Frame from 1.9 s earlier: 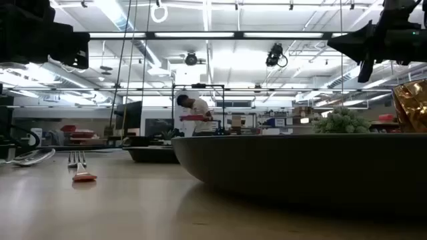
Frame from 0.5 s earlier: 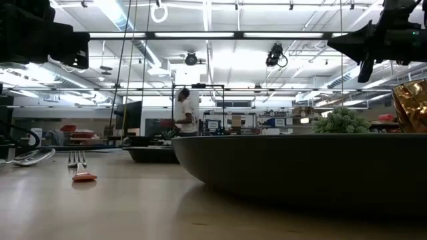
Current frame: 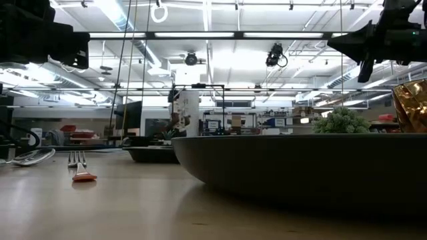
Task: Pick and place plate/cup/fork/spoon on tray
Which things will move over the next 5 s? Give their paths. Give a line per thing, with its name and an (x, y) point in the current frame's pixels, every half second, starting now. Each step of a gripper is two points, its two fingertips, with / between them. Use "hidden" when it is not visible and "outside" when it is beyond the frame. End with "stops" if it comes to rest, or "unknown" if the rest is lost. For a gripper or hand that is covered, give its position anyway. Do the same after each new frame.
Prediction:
robot's left gripper: (87, 38)/(71, 31) (87, 38)/(71, 31) (88, 36)/(71, 29) (88, 22)/(72, 10) stops
robot's right gripper: (327, 43)/(327, 43) (328, 46)/(328, 47) (324, 48)/(324, 49) (311, 54)/(311, 55) (327, 70)/(327, 70) (347, 74)/(342, 79) (386, 67)/(376, 74) (393, 67)/(381, 72) (423, 83)/(404, 89) (423, 103)/(407, 105) (419, 107)/(416, 107)

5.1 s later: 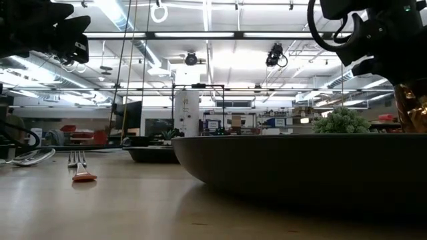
gold textured cup: (423, 122) (408, 109) (344, 105) (296, 124) (285, 129) (288, 131) (290, 132) stops
robot's right gripper: (419, 106)/(418, 106) (394, 93)/(394, 93) (328, 92)/(328, 92) (291, 111)/(292, 111) (292, 122)/(292, 122) (294, 123)/(294, 123) (294, 122)/(295, 122) (296, 119)/(297, 119) (283, 93)/(284, 94) (259, 67)/(260, 70) (263, 61)/(262, 63)

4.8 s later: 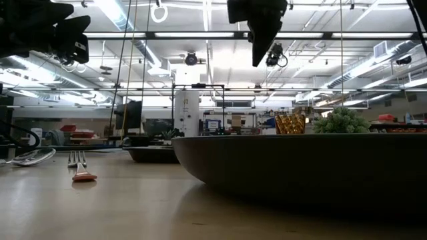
robot's left gripper: (88, 21)/(72, 10) (88, 21)/(72, 10) (87, 15)/(71, 1) (89, 14)/(73, 0) (107, 33)/(100, 22) (108, 34)/(101, 23) stops
robot's right gripper: (256, 63)/(256, 65) (269, 48)/(266, 49) (272, 26)/(267, 28) (321, 25)/(310, 24) outside outside outside outside outside outside outside

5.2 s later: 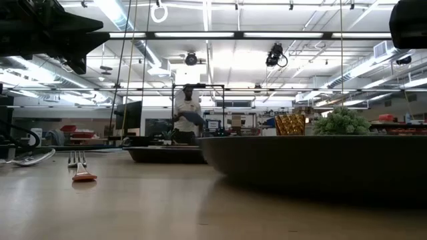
dark round plate: (342, 166) (308, 102) (270, 87) (270, 110) (267, 137) (272, 148) stops
robot's left gripper: (108, 37)/(101, 26) (108, 38)/(102, 27) (108, 40)/(102, 29) (109, 40)/(102, 29) (109, 41)/(103, 30) (109, 42)/(103, 31) (109, 43)/(103, 32) (101, 29)/(90, 15) (91, 40)/(78, 23) (74, 100)/(73, 82) (83, 100)/(95, 87)
robot's right gripper: outside outside (382, 75)/(382, 75) (335, 110)/(335, 110) (320, 139)/(320, 139) (328, 147)/(320, 144) (332, 126)/(321, 123) (314, 94)/(309, 93) (295, 86)/(293, 88) (250, 52)/(253, 50) (233, 41)/(236, 39)

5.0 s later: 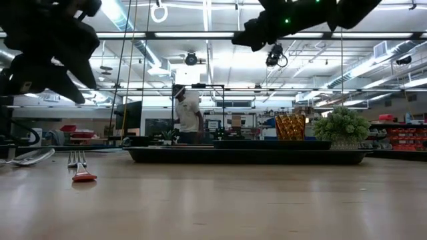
fork with orange handle: (81, 167) (81, 167) (81, 167) (81, 167) (69, 169) (52, 171) (51, 171) (51, 140) (100, 92) (158, 109) (177, 140)
robot's left gripper: (83, 100)/(95, 87) (65, 117)/(87, 112) (64, 152)/(91, 149) (63, 165)/(89, 164) (59, 166)/(75, 166) (67, 166)/(71, 166) (67, 166)/(71, 166) (68, 139)/(72, 139) (116, 92)/(119, 91) (171, 113)/(174, 113) (187, 145)/(189, 145)
robot's right gripper: (233, 41)/(236, 39) (242, 46)/(246, 43) (235, 39)/(239, 37) (234, 40)/(237, 38) (234, 41)/(237, 38) (234, 41)/(237, 38) (234, 41)/(237, 39) (235, 45)/(238, 43) (240, 55)/(242, 53) stops

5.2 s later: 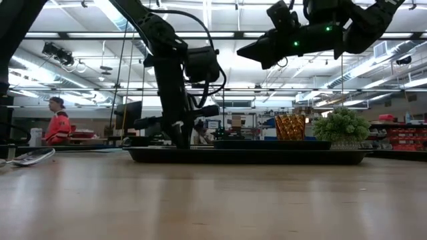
metal spoon: (15, 161) (15, 161) (15, 161) (15, 161) (15, 161) (15, 161) (15, 161) (15, 161) (17, 161) (22, 160) (37, 155)
robot's left gripper: (185, 153)/(187, 152) (182, 153)/(188, 152) (181, 148)/(195, 145) (172, 116)/(186, 113) (116, 117)/(133, 114) (38, 114)/(62, 113) outside/(0, 124) outside outside outside (21, 159)/(33, 159)
robot's right gripper: (238, 52)/(240, 50) (238, 46)/(240, 45) (242, 38)/(244, 37) (243, 42)/(244, 41) (242, 42)/(244, 42) (242, 41)/(244, 41) (241, 40)/(243, 40) stops

